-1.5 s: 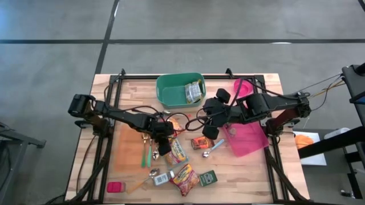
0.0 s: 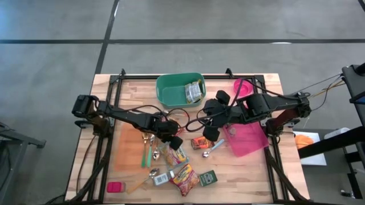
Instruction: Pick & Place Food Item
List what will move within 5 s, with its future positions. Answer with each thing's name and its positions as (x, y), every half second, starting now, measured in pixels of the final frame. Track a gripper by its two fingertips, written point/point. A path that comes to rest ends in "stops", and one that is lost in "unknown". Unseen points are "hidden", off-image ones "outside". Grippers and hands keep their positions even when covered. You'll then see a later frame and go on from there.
blue and yellow snack bag: (174, 154) (174, 154) (173, 154) (173, 154) (173, 154) (177, 146) (181, 126) (181, 109) (182, 92) stops
robot's left gripper: (172, 141)/(178, 145) (172, 138)/(178, 142) (173, 140)/(179, 144) (173, 141)/(177, 144) (175, 144)/(175, 144) (181, 139)/(181, 139) (181, 119)/(181, 119) (177, 90)/(177, 90) (178, 77)/(178, 77) (186, 80)/(186, 80) (186, 82)/(186, 82)
robot's right gripper: (199, 119)/(203, 110) (200, 119)/(203, 110) (200, 120)/(204, 111) (201, 120)/(205, 111) (202, 122)/(205, 112) (203, 123)/(206, 113) (206, 122)/(209, 112) (207, 124)/(211, 115) (208, 130)/(212, 121) (210, 136)/(214, 127) (210, 136)/(214, 128)

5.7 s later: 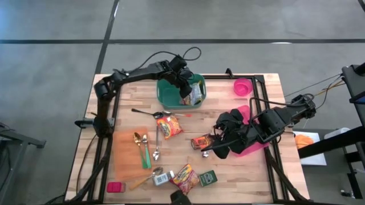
robot's left gripper: (191, 90)/(191, 90) (191, 90)/(191, 90) (191, 86)/(194, 89) (185, 87)/(190, 91) (175, 110)/(179, 118) (165, 127)/(169, 137) (159, 133)/(163, 141) (153, 137)/(158, 143) stops
robot's right gripper: (209, 136)/(214, 128) (209, 138)/(213, 130) (209, 139)/(213, 130) (209, 138)/(213, 130) (210, 132)/(215, 124) (208, 138)/(210, 130) (206, 135)/(207, 128) (204, 135)/(204, 127) (205, 140)/(202, 133) (208, 141)/(205, 135) (207, 138)/(206, 137)

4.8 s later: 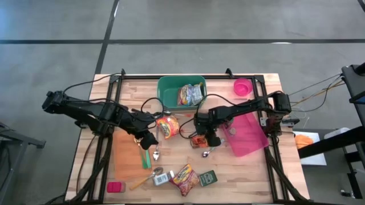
red-orange snack packet: (201, 141) (200, 142) (196, 144) (187, 146) (182, 146) (181, 147) (180, 146) (178, 140) (177, 126) stops
robot's left gripper: (153, 137)/(158, 143) (153, 137)/(158, 143) (157, 133)/(162, 139) (175, 132)/(178, 137) (178, 143)/(180, 147) (178, 146)/(179, 147) (178, 146)/(178, 146) (175, 141)/(175, 142) (175, 128)/(175, 129) stops
robot's right gripper: (207, 139)/(206, 137) (204, 137)/(204, 137) (200, 138)/(200, 138) (189, 139)/(189, 139) (188, 138)/(188, 138) (186, 140)/(186, 139) (187, 140)/(187, 139) (186, 138)/(187, 129) (184, 134)/(185, 126) (189, 122)/(192, 114) (184, 127)/(187, 120)

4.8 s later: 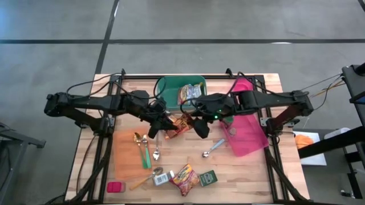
red-orange snack packet: (178, 126) (178, 125) (179, 125) (197, 118) (230, 105) hidden hidden hidden hidden hidden hidden
robot's left gripper: (177, 128)/(177, 128) (178, 127)/(177, 128) (177, 126)/(177, 129) (177, 123)/(177, 129) (174, 121)/(174, 127) (170, 120)/(169, 126) (164, 115)/(165, 121) stops
robot's right gripper: (188, 123)/(191, 116) (183, 126)/(184, 123) (184, 125)/(184, 125) (198, 118)/(198, 118) (231, 106)/(231, 106) (240, 107)/(240, 107) (243, 115)/(243, 115) (238, 116)/(238, 116) (236, 117)/(236, 117) (235, 119)/(235, 119) (233, 120)/(237, 116)

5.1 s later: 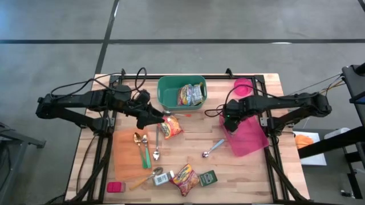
blue-handled spoon: (213, 148) (213, 148) (213, 148) (213, 148) (214, 149) (214, 149) (207, 143) (198, 136) (192, 109) (185, 107) (175, 107)
robot's left gripper: (164, 116)/(165, 121) (164, 116)/(165, 121) (161, 115)/(164, 120) (161, 115)/(164, 120) (161, 115)/(164, 120) (161, 115)/(164, 120) (161, 115)/(164, 120) (163, 111)/(165, 116) (169, 100)/(173, 109) (181, 99)/(184, 109) (182, 103)/(183, 109)
robot's right gripper: (233, 120)/(238, 115) (233, 117)/(236, 111) (224, 140)/(222, 133) (222, 149)/(219, 143) (221, 149)/(217, 143) (221, 148)/(219, 145) (218, 147)/(217, 146) (203, 138)/(203, 136) (191, 109)/(191, 108) (184, 110)/(184, 109) (172, 115)/(172, 113)

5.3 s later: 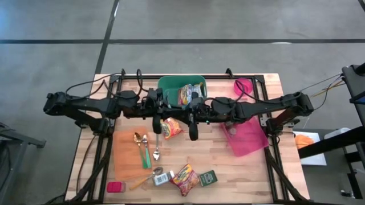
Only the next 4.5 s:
blue-handled spoon: (169, 108) (164, 103) (155, 110) (136, 129) (135, 148) hidden hidden hidden (138, 154) (140, 156)
robot's left gripper: (182, 110)/(182, 111) (178, 111)/(178, 111) (159, 115)/(159, 115) (143, 140)/(143, 140) (139, 152)/(140, 152) (140, 155)/(141, 155) (143, 159)/(144, 159) (144, 159)/(145, 159) (145, 161)/(146, 161) (143, 161)/(149, 162)
robot's right gripper: (172, 114)/(172, 113) (172, 117)/(173, 111) (176, 114)/(178, 107) (191, 105)/(193, 98) (190, 107)/(192, 99) (190, 109)/(192, 102) (190, 109)/(192, 102) (191, 113)/(192, 106) stops

